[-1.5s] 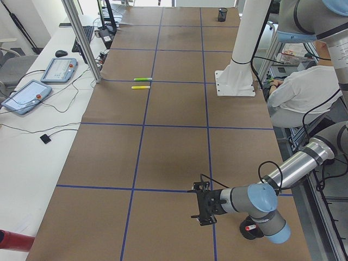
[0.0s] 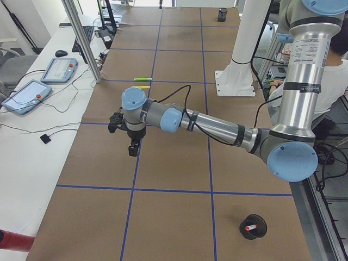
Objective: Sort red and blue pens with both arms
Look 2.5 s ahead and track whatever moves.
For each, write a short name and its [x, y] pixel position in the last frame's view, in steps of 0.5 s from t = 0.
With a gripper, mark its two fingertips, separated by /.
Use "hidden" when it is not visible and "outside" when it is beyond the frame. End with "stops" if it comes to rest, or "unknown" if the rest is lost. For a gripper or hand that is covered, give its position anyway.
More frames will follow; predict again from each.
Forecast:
robot's left gripper: [135, 155]/[141, 139] [140, 159]/[146, 143] [145, 163]/[150, 146] [155, 157]/[160, 140] [158, 157]/[163, 140] [158, 156]/[163, 139]

